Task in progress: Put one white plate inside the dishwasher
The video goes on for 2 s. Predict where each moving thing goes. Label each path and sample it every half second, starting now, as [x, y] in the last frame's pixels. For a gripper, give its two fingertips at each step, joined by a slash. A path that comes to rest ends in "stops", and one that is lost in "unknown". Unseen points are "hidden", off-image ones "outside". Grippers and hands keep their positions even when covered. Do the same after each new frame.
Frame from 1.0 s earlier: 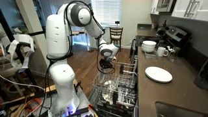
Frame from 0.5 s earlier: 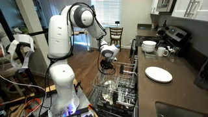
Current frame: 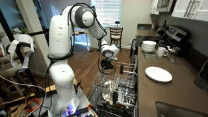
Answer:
white plate: [102, 76] [101, 78] [100, 79] stops
gripper: [103, 70]/[102, 70] [105, 71]/[101, 69] [106, 71]/[100, 67] [103, 69]/[97, 65] [103, 69]/[97, 65]

